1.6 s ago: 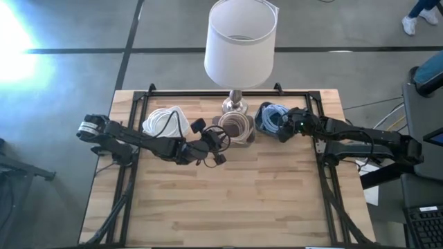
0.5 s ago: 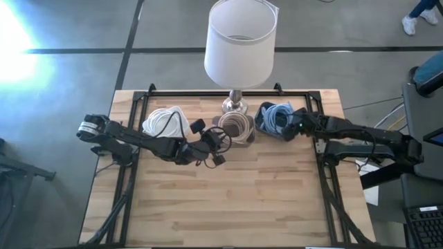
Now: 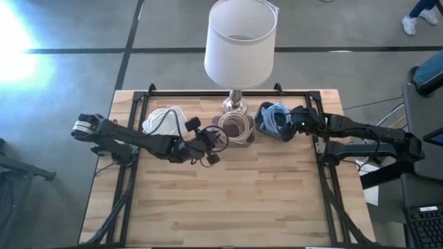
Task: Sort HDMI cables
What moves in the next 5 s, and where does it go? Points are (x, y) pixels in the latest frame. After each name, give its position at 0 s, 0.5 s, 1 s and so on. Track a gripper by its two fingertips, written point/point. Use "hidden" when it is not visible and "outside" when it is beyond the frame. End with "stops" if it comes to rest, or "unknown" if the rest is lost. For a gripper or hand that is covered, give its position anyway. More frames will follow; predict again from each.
robot's left gripper: (219, 131)/(220, 133) (200, 126)/(201, 128) (186, 122)/(188, 125) (171, 120)/(173, 123) (182, 144)/(182, 147) (172, 140)/(172, 143) (168, 140)/(168, 143) (172, 143)/(172, 146) stops
robot's right gripper: (283, 124)/(289, 120) (291, 130)/(298, 126) (288, 135)/(295, 131) (281, 135)/(287, 130) (274, 154)/(274, 145) (281, 158)/(278, 149) (289, 159)/(286, 150) (286, 160)/(283, 152) stops

